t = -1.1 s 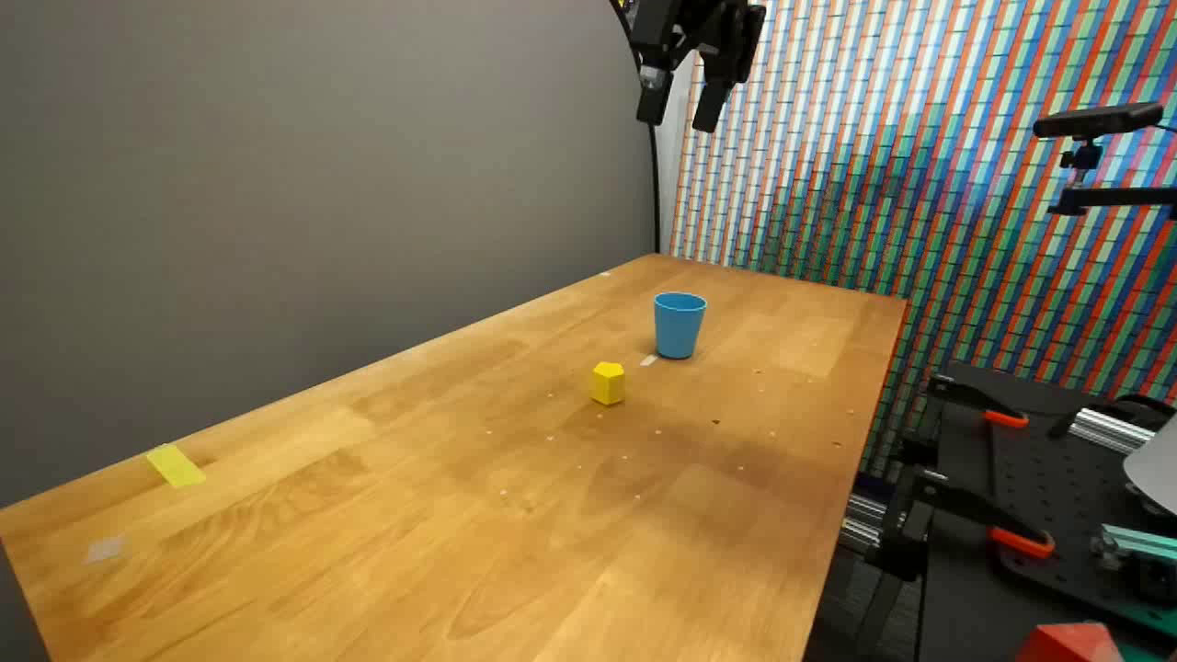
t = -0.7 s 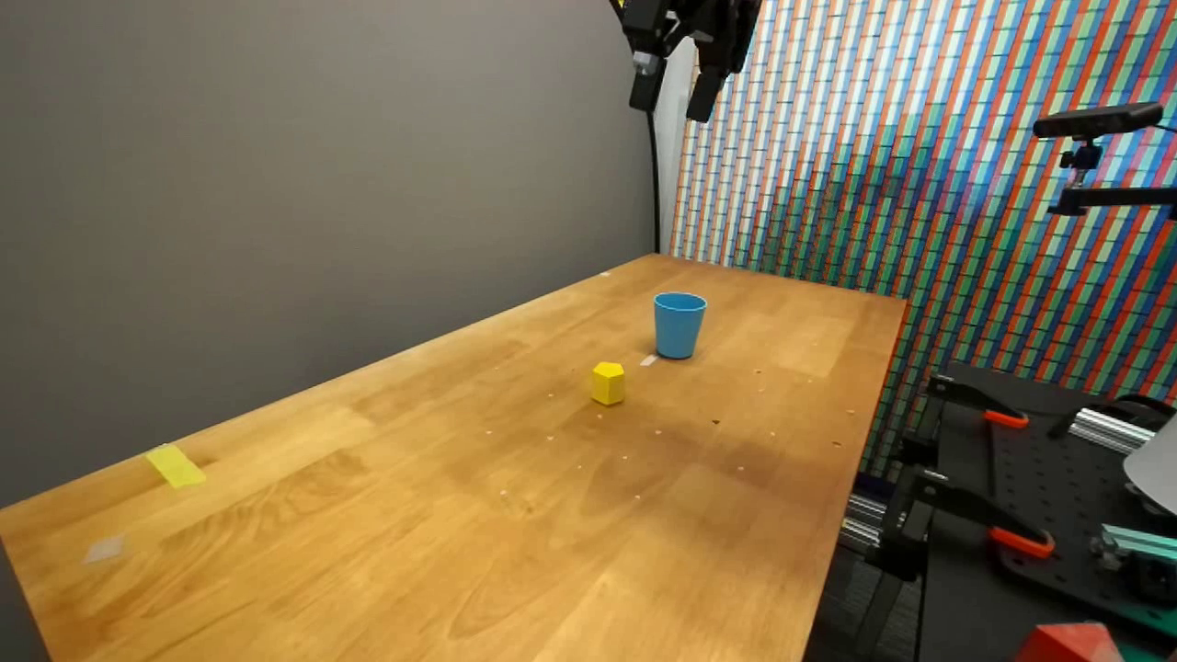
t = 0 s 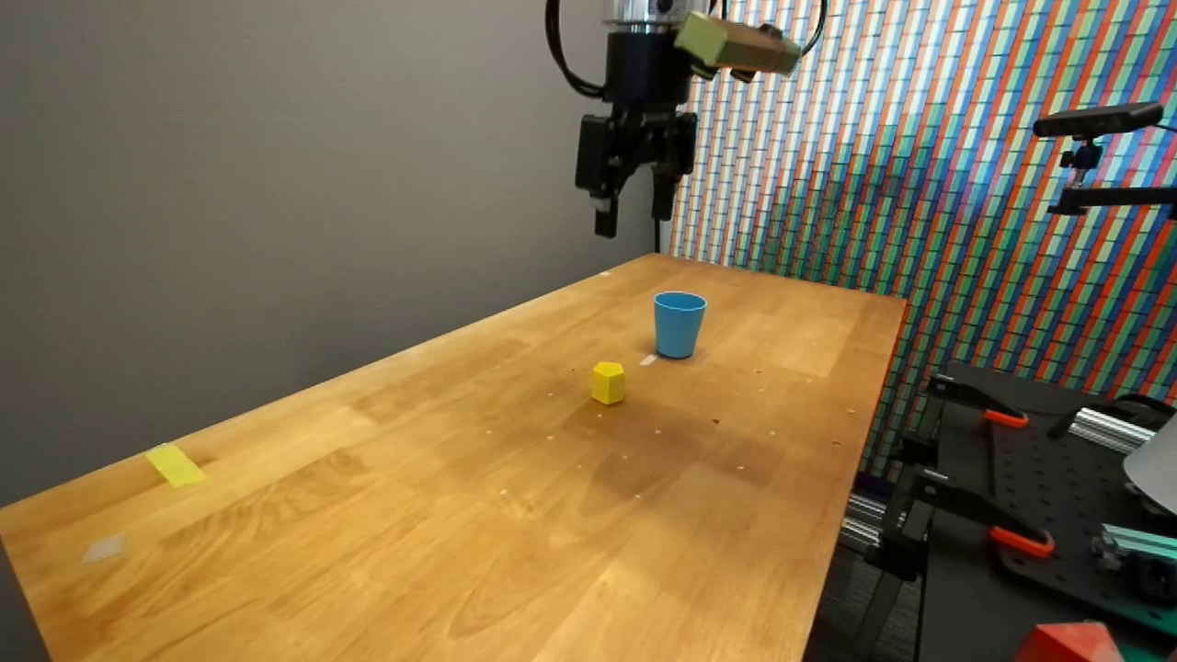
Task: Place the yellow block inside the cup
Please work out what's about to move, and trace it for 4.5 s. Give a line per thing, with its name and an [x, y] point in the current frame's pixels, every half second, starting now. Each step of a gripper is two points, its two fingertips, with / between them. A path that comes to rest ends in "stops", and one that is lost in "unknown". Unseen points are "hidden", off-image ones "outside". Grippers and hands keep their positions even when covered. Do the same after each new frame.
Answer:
yellow block: [607, 383] [607, 383] [607, 383] [607, 383] [618, 348] [647, 261] [679, 239] [688, 264] hidden hidden
gripper: [658, 219]/[608, 235] [624, 292]/[571, 310] [631, 349]/[578, 373] [628, 376]/[588, 396] [615, 365]/[586, 377] [643, 240]/[612, 249] [700, 234]/[670, 244] [705, 264]/[676, 273] [703, 271]/[657, 284] [672, 228]/[610, 240]

